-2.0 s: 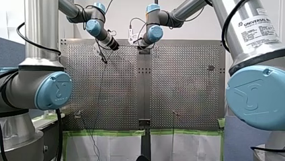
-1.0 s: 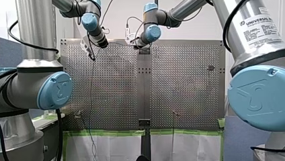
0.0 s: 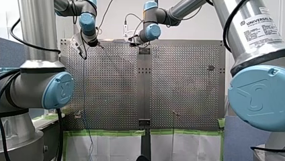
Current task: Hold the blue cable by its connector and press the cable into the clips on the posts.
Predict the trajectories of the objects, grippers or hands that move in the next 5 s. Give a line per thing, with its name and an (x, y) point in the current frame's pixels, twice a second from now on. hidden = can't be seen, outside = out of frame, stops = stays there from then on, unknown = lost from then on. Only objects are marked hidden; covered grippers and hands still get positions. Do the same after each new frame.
blue cable: (85, 90) (84, 90) (82, 89) (81, 89) (81, 89) (80, 89) (79, 89) (79, 89) (79, 89) (78, 86) (77, 85)
robot's left gripper: (93, 44) (90, 44) (89, 44) (87, 43) (88, 46) (87, 46) (86, 46) (85, 44) (86, 48) stops
robot's right gripper: (131, 42) (131, 42) (131, 42) (131, 42) (129, 42) (129, 42) (129, 42) (130, 42) (133, 42) (136, 43) (138, 47)

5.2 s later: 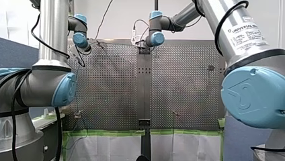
blue cable: (77, 85) (77, 82) (76, 81) (76, 80) (76, 79) (76, 80) (79, 83) (83, 86) (85, 87) stops
robot's left gripper: (87, 48) (88, 48) (88, 55) (87, 55) (84, 52) (87, 51) (87, 50) (88, 50) (89, 46) (93, 42) (95, 40)
robot's right gripper: (139, 45) (146, 45) (149, 45) (153, 46) (150, 45) (144, 44) (144, 44) stops

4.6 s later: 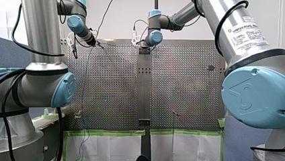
robot's left gripper: (93, 42) (96, 40) (96, 40) (96, 40) (100, 42) (105, 42) (108, 44) stops

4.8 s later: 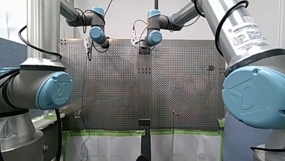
blue cable: (84, 87) (83, 84) (83, 80) (85, 74) (86, 69) (87, 66) (88, 66) (89, 67) (93, 69) (98, 71) (104, 73)
robot's left gripper: (106, 44) (109, 48) (112, 51) (115, 59) (120, 69) (124, 78) (125, 84) (128, 92) (131, 98) (134, 101) (136, 101)
robot's right gripper: (141, 45) (141, 48) (143, 57) (146, 63) (150, 69) (152, 75) (155, 81) (159, 87) (165, 97) (171, 111) (177, 112)

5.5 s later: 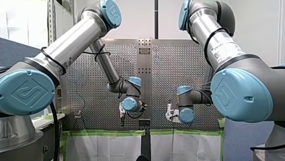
blue cable: (109, 75) (113, 77) (117, 79) (118, 79) (119, 79) (120, 80) (121, 81) stops
robot's left gripper: (143, 107) (150, 112) (153, 119) (154, 119) (158, 119) (157, 119) (159, 123) (161, 121) (161, 119) (160, 115) (158, 113)
robot's right gripper: (182, 117) (189, 120) (197, 119) (199, 118) (200, 115) (203, 121) (205, 119) (207, 116) (208, 115) (209, 115) (207, 113)

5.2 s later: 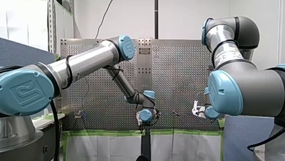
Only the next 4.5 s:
robot's left gripper: (157, 113) (157, 114) (164, 118) (173, 118) (178, 113) (178, 118) (177, 120) (176, 121) (172, 116) (170, 106)

